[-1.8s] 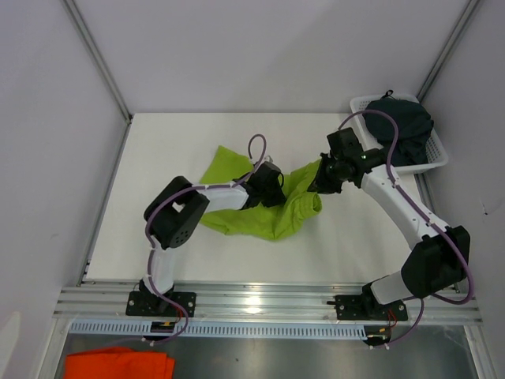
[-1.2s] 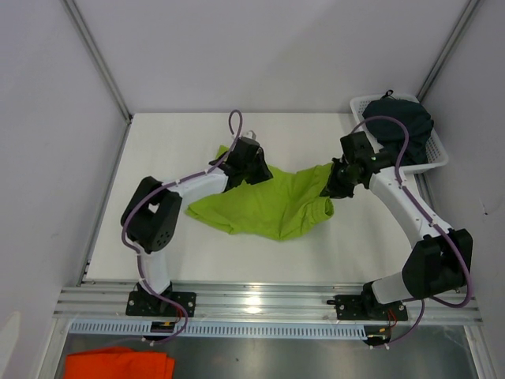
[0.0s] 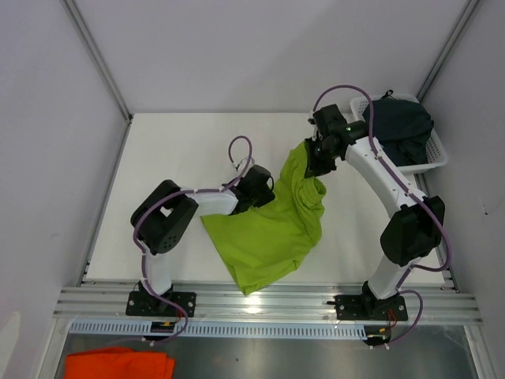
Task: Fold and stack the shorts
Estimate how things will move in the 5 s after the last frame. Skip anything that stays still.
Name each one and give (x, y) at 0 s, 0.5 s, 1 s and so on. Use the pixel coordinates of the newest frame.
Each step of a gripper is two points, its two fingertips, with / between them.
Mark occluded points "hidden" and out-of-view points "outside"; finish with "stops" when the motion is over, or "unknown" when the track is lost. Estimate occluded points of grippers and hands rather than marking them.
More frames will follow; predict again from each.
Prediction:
lime green shorts: (271, 221) (272, 215) (269, 211) (268, 209) (264, 208) (262, 206) (263, 204) (264, 203) (264, 202) (258, 205) (255, 210)
robot's left gripper: (270, 197)/(273, 195) (276, 184)/(280, 183) (277, 189)/(280, 188) (287, 187)/(289, 187) (291, 186)/(293, 186) (282, 182)/(285, 181) (217, 195)/(231, 188) (196, 213)/(210, 204) (198, 217)/(205, 213) (206, 218)/(207, 218) (217, 224)/(217, 224)
robot's right gripper: (310, 176)/(310, 176) (321, 184)/(321, 184) (326, 185)/(326, 185) (325, 184)/(325, 184) (319, 182)/(319, 182) (309, 180)/(309, 180) (314, 180)/(314, 180) (321, 181)/(321, 181) (319, 178)/(319, 178) (301, 179)/(301, 179) (273, 182)/(273, 182)

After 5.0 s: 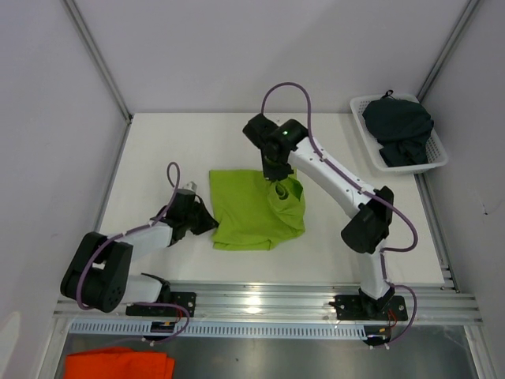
lime green shorts: (256, 209) (253, 212) (249, 215) (247, 217) (246, 217) (245, 216) (245, 215) (245, 214) (247, 213) (246, 211) (245, 209)
robot's left gripper: (218, 224)/(218, 224) (216, 224)/(216, 224) (215, 226)/(215, 226) (213, 229)/(213, 229) (212, 230)/(212, 230) (210, 232)/(210, 232) (200, 234)/(209, 229) (199, 201)/(210, 195) (216, 198)/(218, 197) (221, 203)/(221, 203) (222, 198)/(222, 198)
robot's right gripper: (277, 180)/(277, 180) (256, 198)/(256, 198) (245, 207)/(245, 207) (239, 210)/(239, 210) (228, 210)/(233, 210) (217, 202)/(226, 203) (231, 213)/(231, 213) (220, 230)/(220, 230) (224, 223)/(224, 223) (224, 231)/(224, 231) (226, 231)/(226, 231)

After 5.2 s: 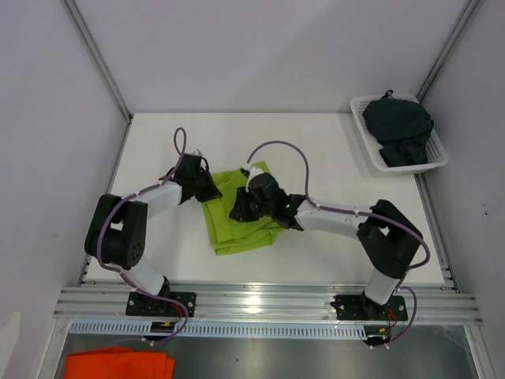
lime green shorts: (245, 208) (245, 208) (245, 208) (248, 206) (261, 196) (246, 208) (246, 207) (244, 206) (229, 212) (191, 229) (158, 239)
robot's left gripper: (220, 194)/(220, 194) (202, 192)/(221, 182) (197, 203)/(217, 193) (194, 205)/(216, 195) (195, 208)/(216, 198) (197, 217)/(218, 207) (196, 213)/(217, 203) (197, 213)/(218, 204) (190, 215)/(209, 206) (164, 210)/(187, 197) (156, 214)/(180, 201)
robot's right gripper: (231, 215)/(234, 214) (275, 170)/(291, 172) (266, 178)/(278, 181) (266, 180)/(266, 180) (287, 204)/(295, 208) (285, 213)/(304, 218) (270, 216)/(288, 219) (271, 209)/(276, 210) (264, 211)/(264, 211) (222, 230)/(222, 230) (181, 239)/(181, 239)

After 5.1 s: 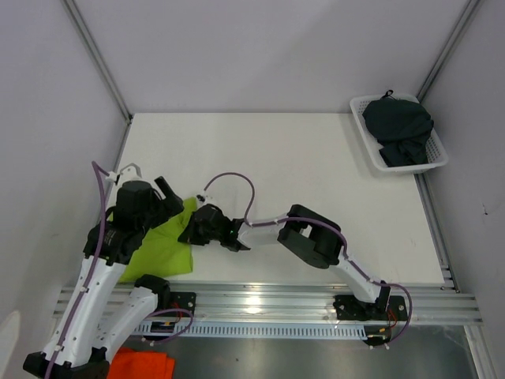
lime green shorts: (155, 240) (161, 236) (164, 232) (160, 232) (156, 231) stops
dark navy shorts: (400, 130) (400, 130) (400, 130) (400, 130) (400, 130) (400, 130) (400, 128) (396, 112) (347, 122) (306, 166) (288, 177)
robot's left gripper: (155, 213)/(180, 200) (154, 213)/(179, 200) (154, 212)/(179, 200) (159, 207)/(186, 196) (182, 202)/(206, 193) (198, 198)/(221, 191) (198, 197)/(221, 190) (194, 195)/(217, 188) (183, 193)/(207, 185) (177, 191)/(202, 182) (179, 192)/(203, 183)
robot's right gripper: (181, 239)/(181, 239) (188, 235)/(188, 235) (184, 233)/(185, 233) (214, 204)/(232, 207) (359, 137)/(376, 150) (392, 128)/(406, 143) (403, 134)/(403, 134) (401, 58)/(401, 58) (366, 34)/(366, 34) (290, 112)/(290, 112) (271, 121)/(271, 121)

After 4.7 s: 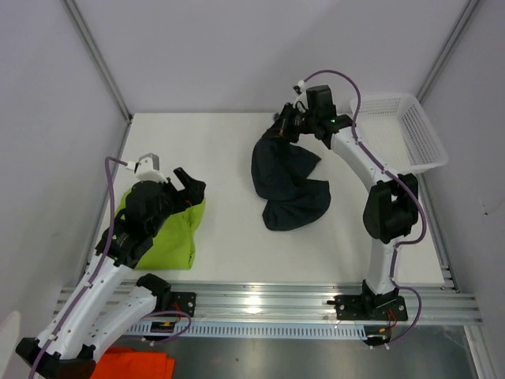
dark navy shorts: (287, 178) (288, 176) (325, 234) (302, 219) (295, 196) (295, 195) (290, 197) (285, 198) stops
robot's left gripper: (178, 191)/(203, 183) (177, 194)/(202, 186) (173, 195)/(198, 187) (178, 198)/(203, 190) (203, 202)/(227, 197) (225, 197)/(249, 193) (224, 195)/(249, 191) (213, 191)/(238, 187) (216, 220)/(240, 218) (217, 236)/(241, 234) (216, 236)/(239, 234)
robot's right gripper: (264, 137)/(264, 137) (291, 129)/(291, 129) (341, 132)/(341, 132) (241, 145)/(258, 151) (286, 155)/(300, 156) (296, 213)/(310, 213) (284, 220)/(287, 219) (237, 223)/(242, 220) (279, 216)/(288, 214) (308, 223)/(322, 228) (313, 233)/(326, 238)

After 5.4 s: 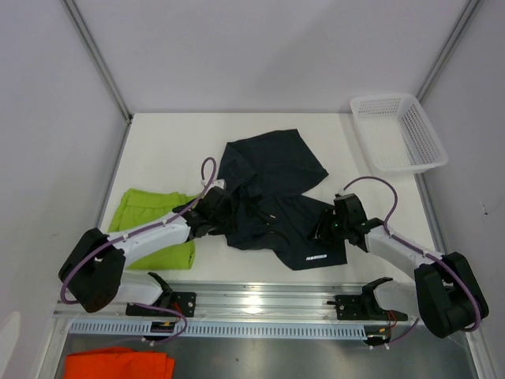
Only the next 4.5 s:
dark navy shorts: (281, 199) (281, 199) (281, 199) (281, 199) (281, 199) (281, 199) (280, 199) (278, 199) (275, 199) (268, 199)
robot's left gripper: (225, 228)/(235, 227) (228, 226)/(230, 226) (214, 233)/(235, 229) (216, 232)/(239, 229) (224, 236)/(240, 235) (228, 231)/(238, 231) (234, 235)/(234, 235) (224, 227)/(224, 227) (218, 225)/(218, 225) (205, 216)/(205, 216)
robot's right gripper: (308, 238)/(316, 241) (308, 237)/(308, 237) (307, 228)/(307, 228) (306, 227)/(306, 227) (306, 227)/(306, 227) (306, 227)/(306, 227) (307, 222)/(307, 222) (321, 168)/(335, 178) (329, 223)/(338, 228) (317, 236)/(328, 240)

